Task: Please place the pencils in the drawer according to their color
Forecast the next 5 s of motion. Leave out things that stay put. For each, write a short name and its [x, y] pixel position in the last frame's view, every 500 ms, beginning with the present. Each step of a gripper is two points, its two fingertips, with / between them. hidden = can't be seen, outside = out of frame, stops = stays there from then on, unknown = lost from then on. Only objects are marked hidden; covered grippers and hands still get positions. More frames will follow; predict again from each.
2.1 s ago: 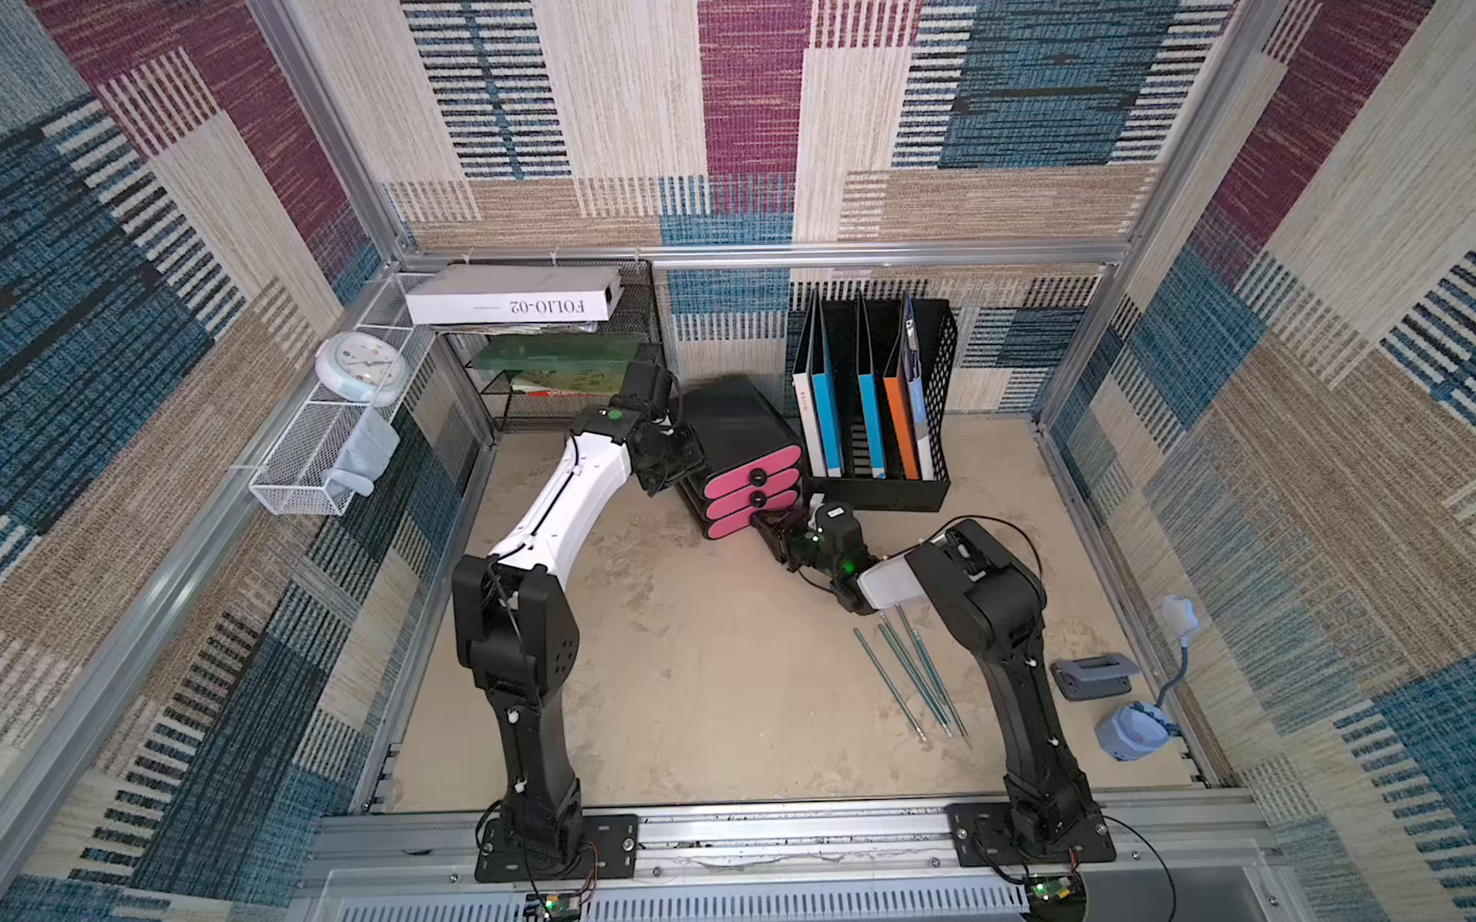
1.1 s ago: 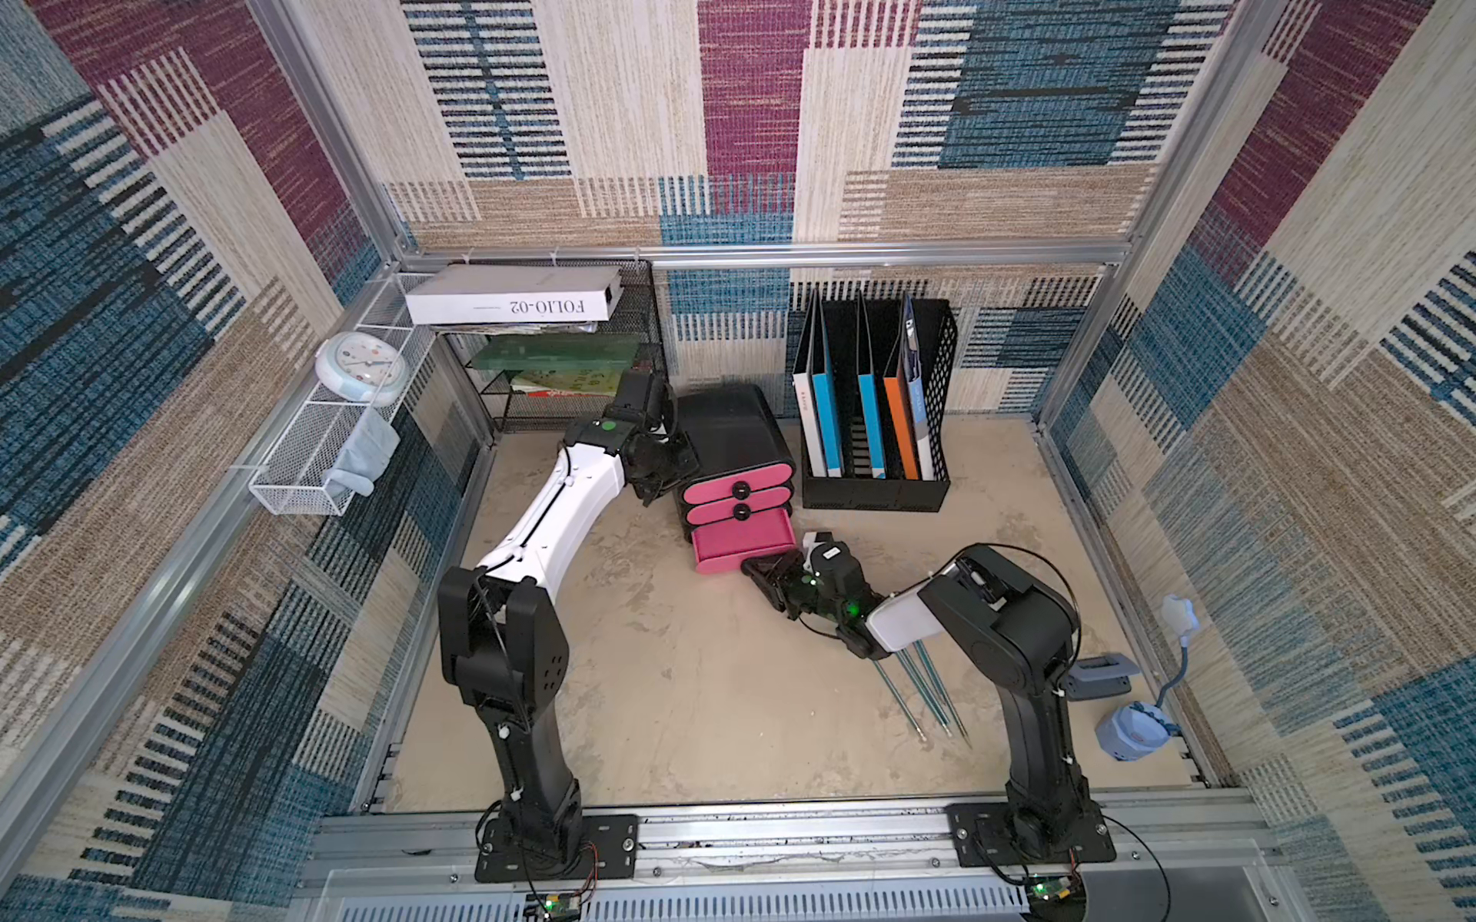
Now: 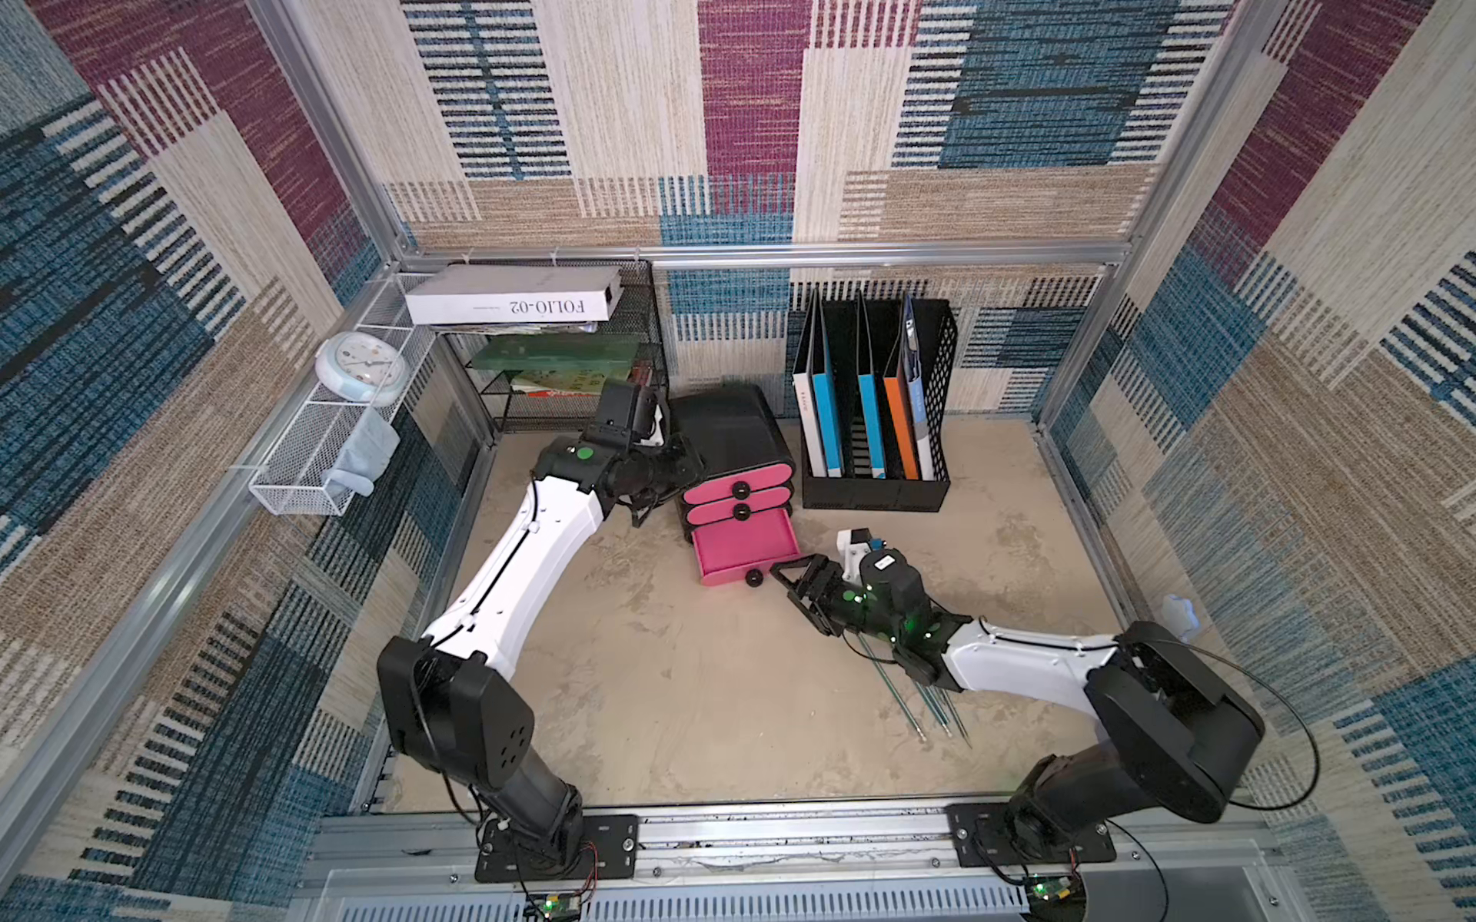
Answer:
robot's left gripper: [684, 482]/[710, 467] [725, 553]/[755, 542] [825, 661]/[858, 652] [886, 701]/[914, 687] [880, 699]/[904, 686] [875, 686]/[898, 675] [870, 688]/[888, 680] [873, 688]/[875, 687] [864, 672]/[867, 671] [818, 621]/[821, 621] [788, 563]/[790, 565]
robot's right gripper: [773, 567]/[789, 592] [833, 572]/[859, 596] [900, 611]/[928, 643] [938, 584]/[961, 623] [944, 581]/[965, 621] [943, 577]/[963, 617] [944, 573]/[963, 613] [944, 570]/[963, 611] [934, 579]/[950, 618] [911, 598]/[924, 633] [888, 614]/[899, 646]

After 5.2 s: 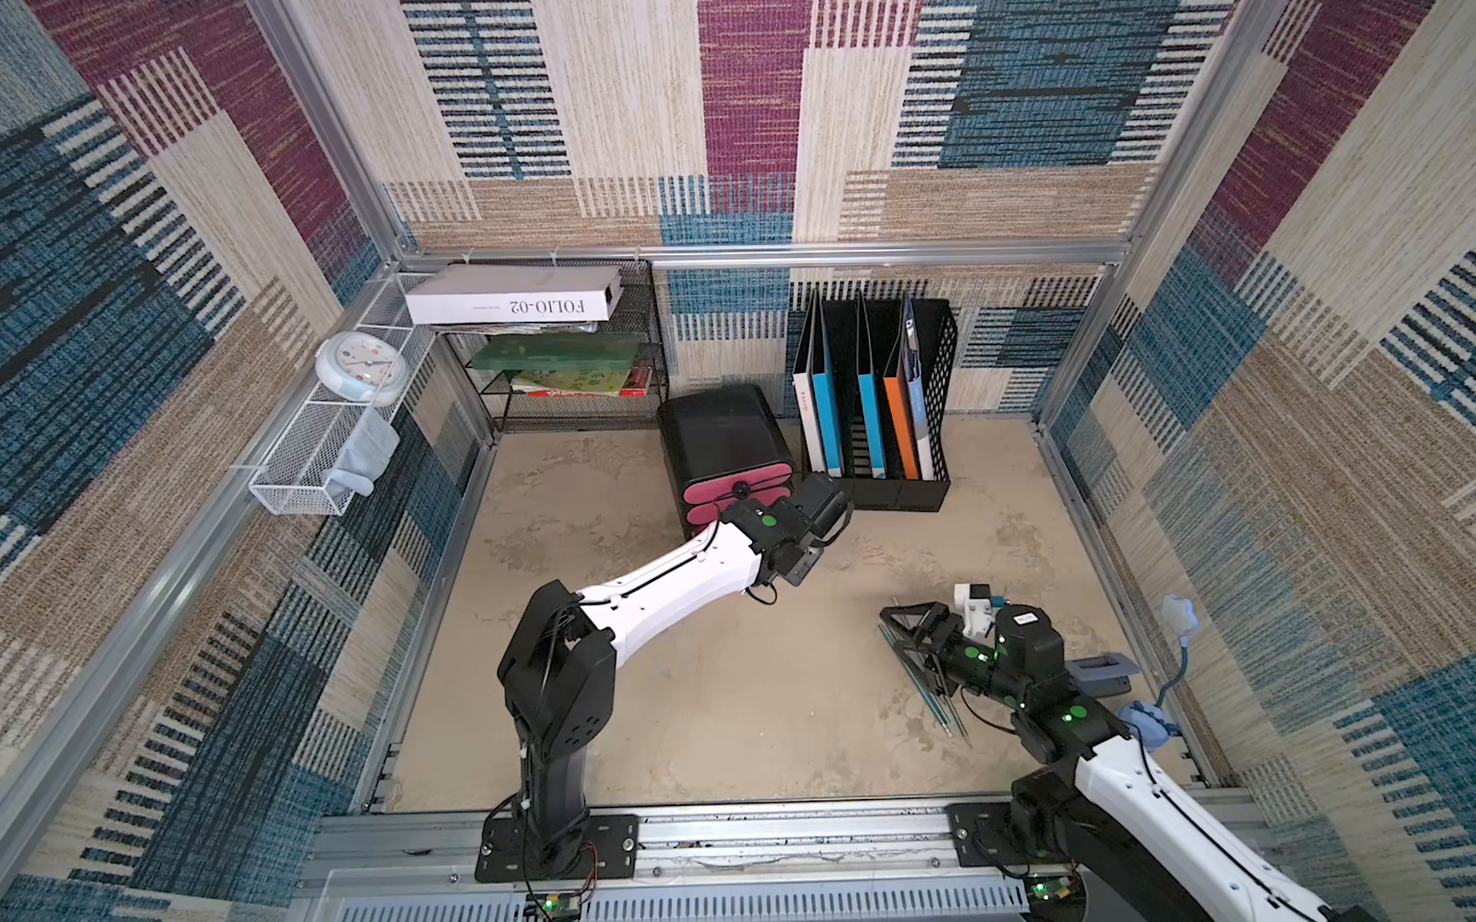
robot's left gripper: [779, 541]/[781, 543] [763, 517]/[765, 518] [751, 516]/[753, 518] [743, 534]/[745, 536] [747, 556]/[749, 558] [737, 545]/[753, 560] [742, 538]/[759, 552] [735, 539]/[753, 552] [732, 525]/[752, 537] [764, 531]/[790, 541] [821, 636]/[850, 633]
robot's right gripper: [883, 612]/[894, 644] [893, 606]/[903, 640] [901, 606]/[909, 641] [906, 602]/[912, 637] [908, 607]/[914, 642] [910, 605]/[915, 641] [910, 602]/[916, 638] [912, 600]/[918, 637] [911, 601]/[919, 637] [914, 583]/[927, 623] [934, 557]/[956, 602]

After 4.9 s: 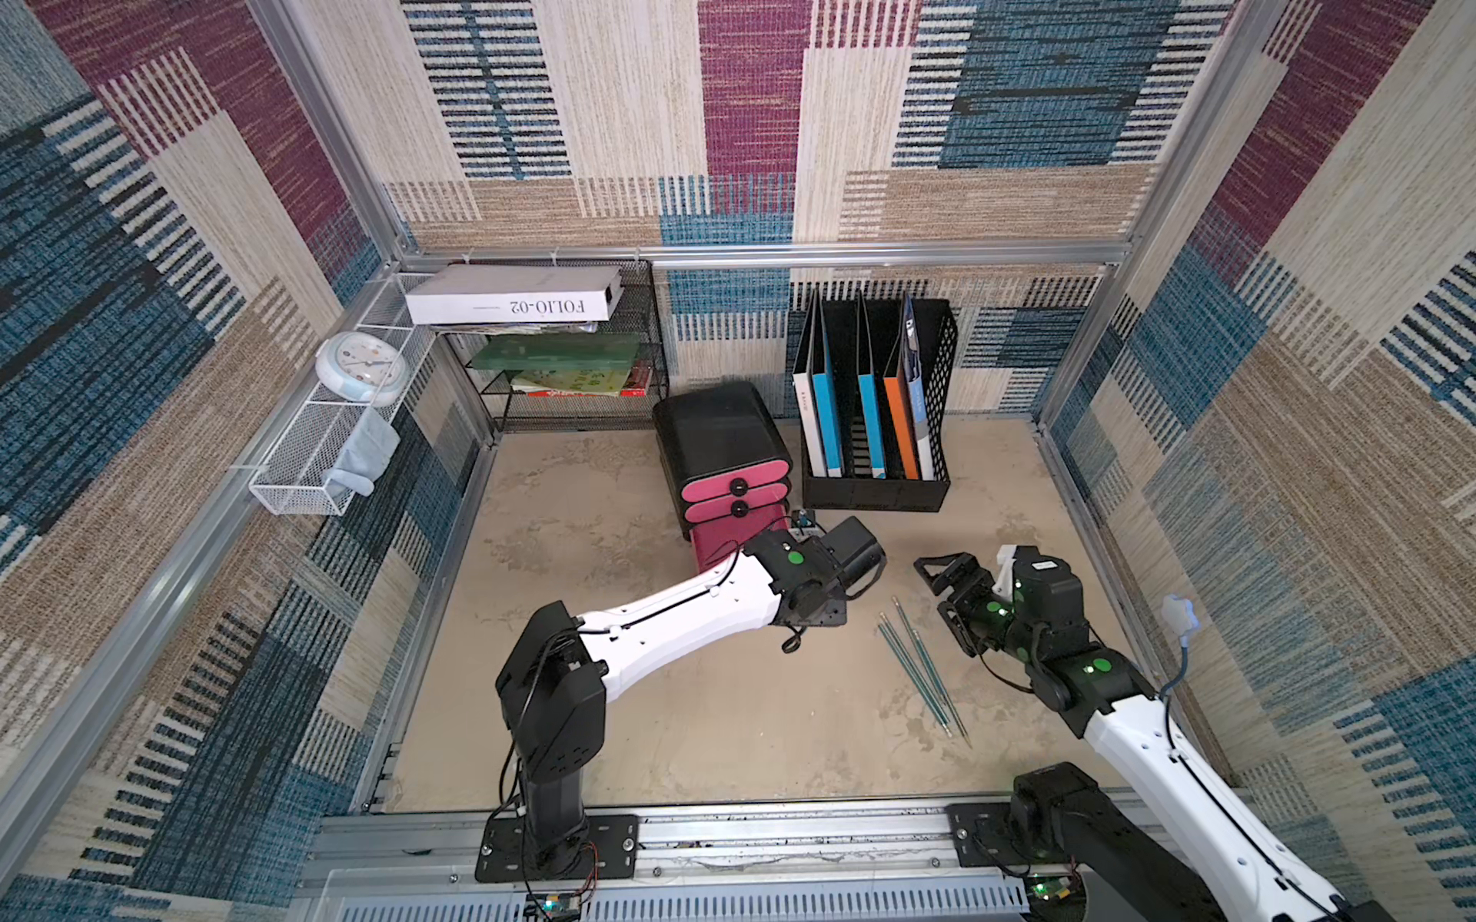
robot's left gripper: [796, 606]/[824, 605] [871, 682]/[898, 673] [893, 679]/[917, 668] [883, 678]/[906, 668] [884, 674]/[907, 665] [877, 677]/[896, 669] [856, 675]/[876, 669] [874, 658]/[894, 652] [874, 664]/[895, 658] [874, 663]/[894, 658] [875, 668]/[878, 667]
robot's right gripper: [918, 562]/[940, 605] [957, 561]/[977, 607] stops

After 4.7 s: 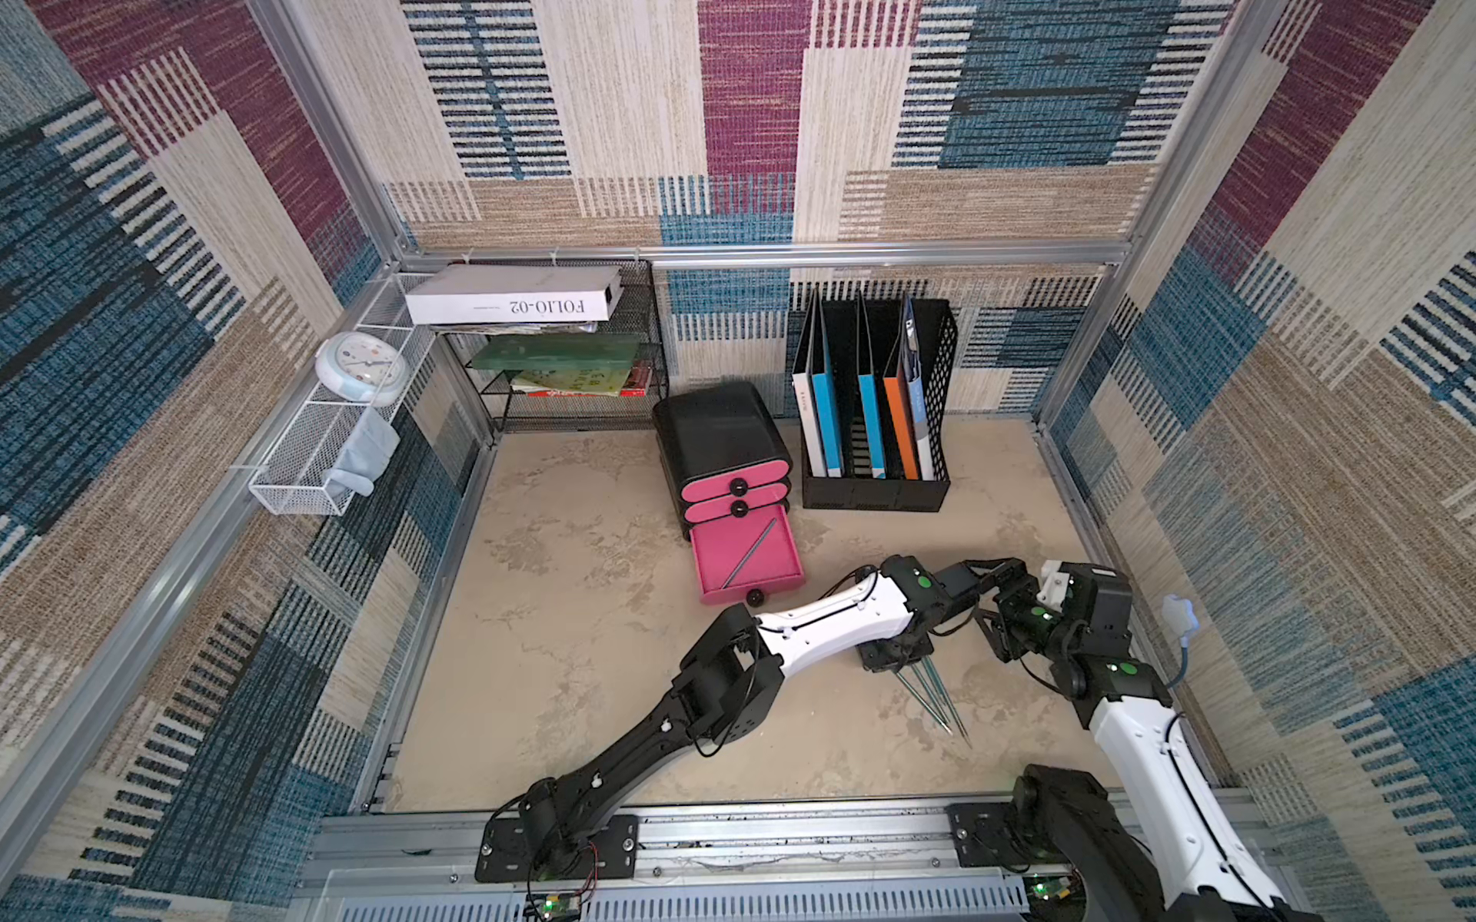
green pencil: [909, 685] [890, 691] [858, 685] [793, 627] [757, 562] [746, 543] stops
robot's left gripper: [874, 666]/[890, 661] [875, 667]/[877, 667] [851, 643]/[854, 643] [802, 590]/[805, 591] [777, 524]/[780, 525] [768, 504]/[771, 506] [764, 526]/[766, 527] [758, 522]/[770, 532] [772, 509]/[791, 517] [834, 613]/[859, 608] [876, 641]/[898, 634]
robot's right gripper: [962, 564]/[974, 611] [957, 568]/[969, 614] [945, 580]/[954, 625] [914, 589]/[921, 629] [877, 596]/[887, 630] [883, 600]/[892, 635] [884, 596]/[893, 631] [882, 585]/[892, 620] [889, 566]/[904, 606] [933, 535]/[955, 580] [937, 587]/[963, 632]

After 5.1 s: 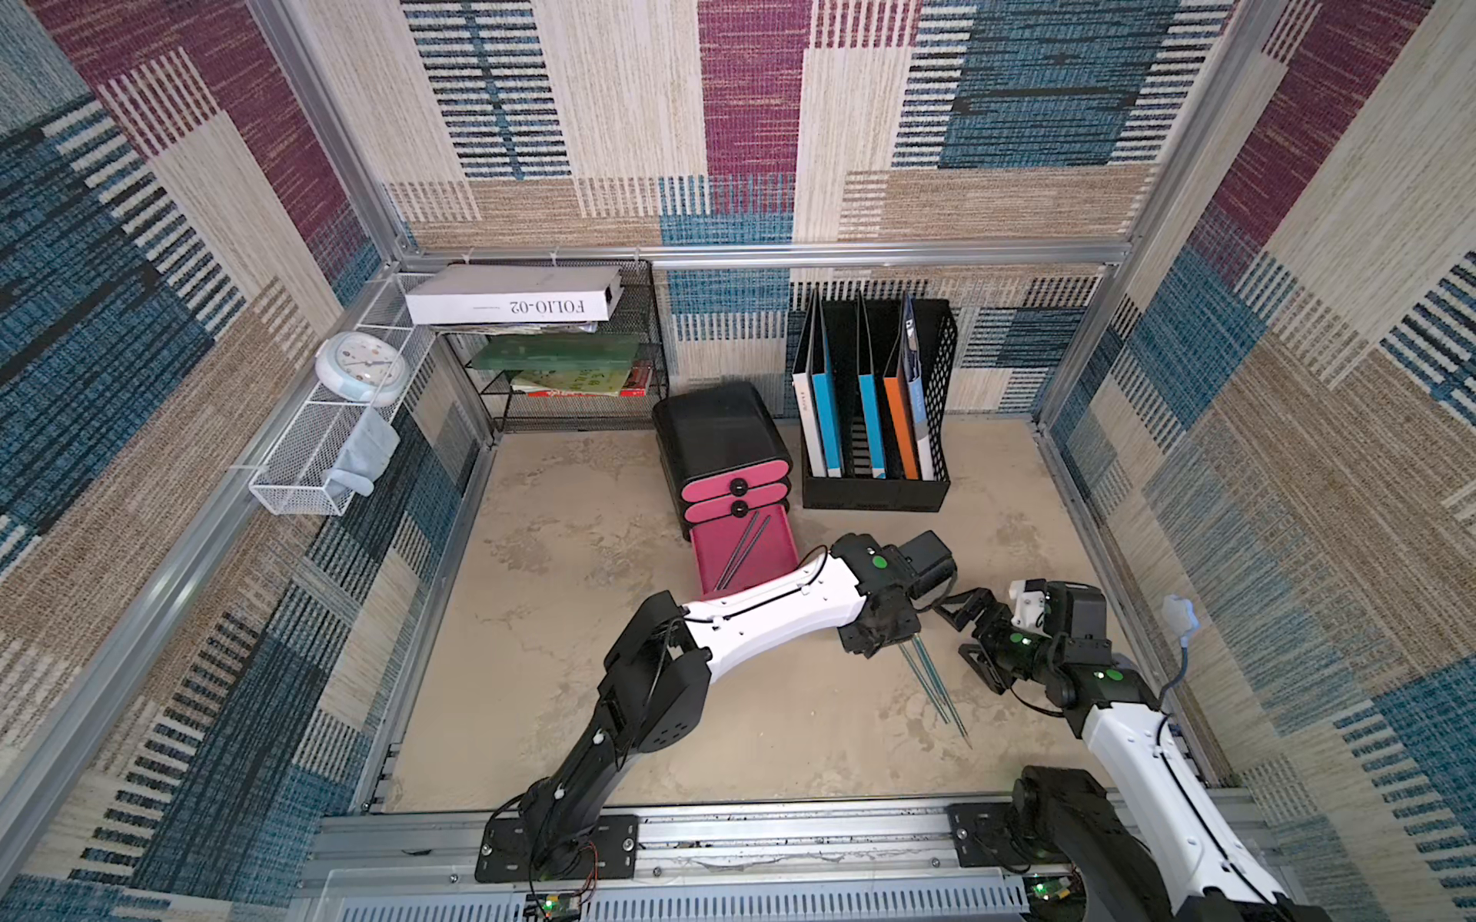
green pencil: [918, 671] [918, 671] [914, 672] [904, 674] [899, 675] [899, 675] [894, 676] [879, 677] [866, 682] [833, 665] [778, 612]
robot's left gripper: [867, 640]/[890, 633] [841, 632]/[864, 626] [834, 638]/[857, 634] [832, 641]/[855, 636] [863, 636]/[887, 636] [879, 645]/[903, 646] [875, 643]/[898, 644] [870, 646]/[881, 647] [865, 648]/[868, 648] [837, 630]/[840, 631] [793, 573]/[796, 574]
robot's right gripper: [935, 602]/[959, 647] [927, 638]/[951, 685] [916, 645]/[936, 693] [902, 644]/[922, 692] [925, 585]/[947, 635] [954, 575]/[975, 627] [952, 584]/[973, 636] [949, 586]/[966, 638] [945, 588]/[957, 641] [936, 591]/[947, 643] [902, 593]/[916, 640]

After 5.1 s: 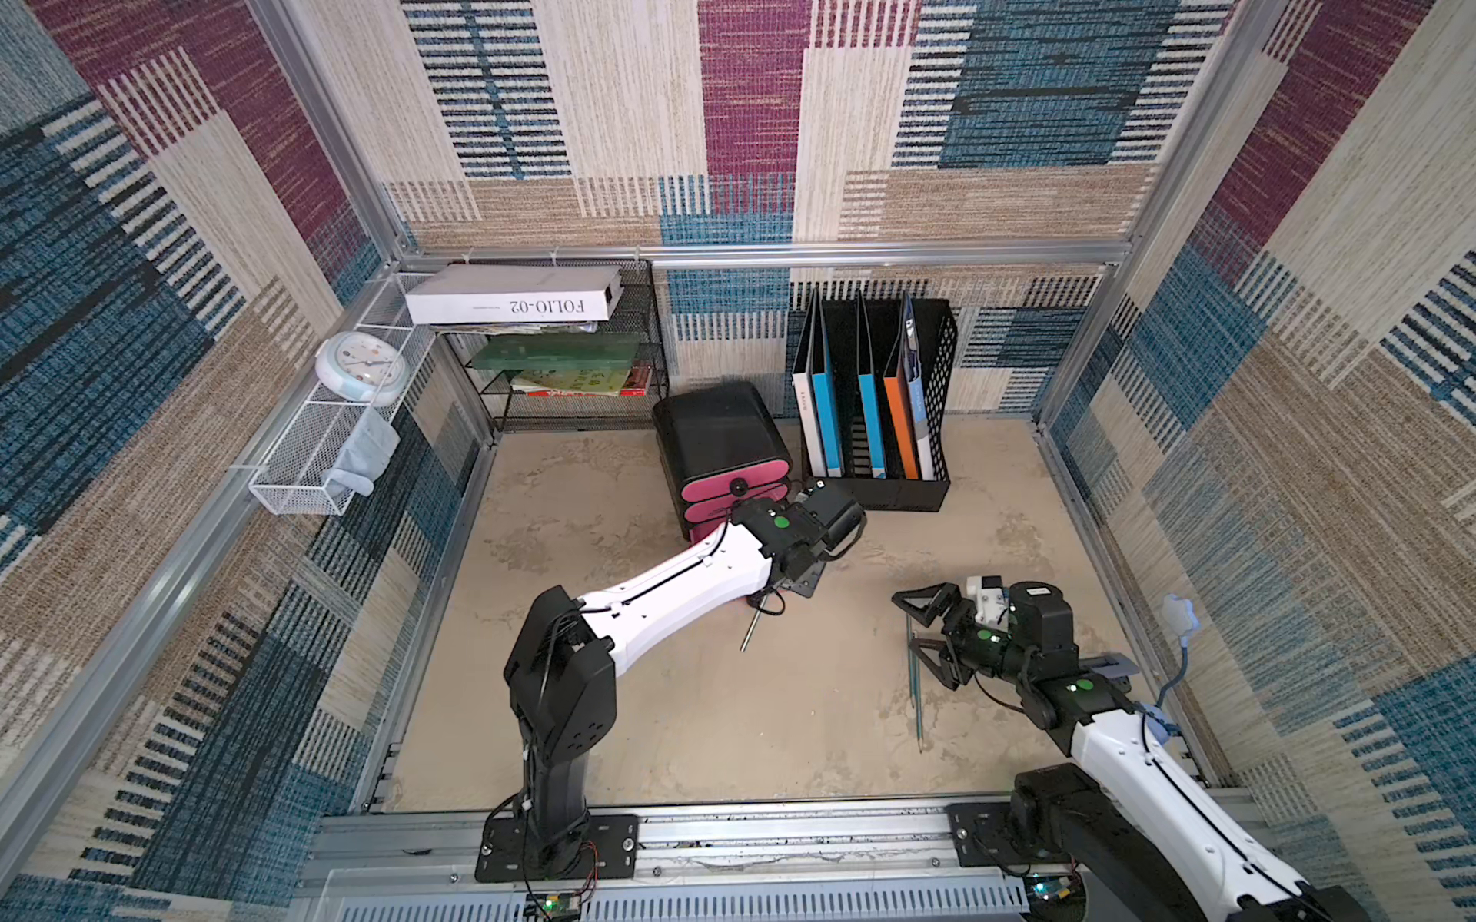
green pencil: [766, 599] hidden hidden hidden hidden [750, 556] hidden hidden hidden [750, 556] [750, 556]
robot's left gripper: [780, 562]/[783, 563] [773, 521]/[776, 523] [769, 512]/[770, 514] [758, 531]/[766, 538] [763, 513]/[778, 523] [765, 536]/[784, 540] [771, 579]/[791, 580] [779, 590]/[799, 591] [794, 589]/[814, 590] [844, 602]/[865, 607] [886, 602]/[905, 609]
robot's right gripper: [895, 596]/[910, 642] [913, 598]/[922, 643] [918, 598]/[928, 645] [917, 590]/[927, 637] [917, 577]/[932, 624] [901, 603]/[933, 647] [899, 626]/[935, 670] [878, 618]/[911, 660] [874, 586]/[904, 627] [926, 545]/[950, 593] [952, 559]/[972, 609]

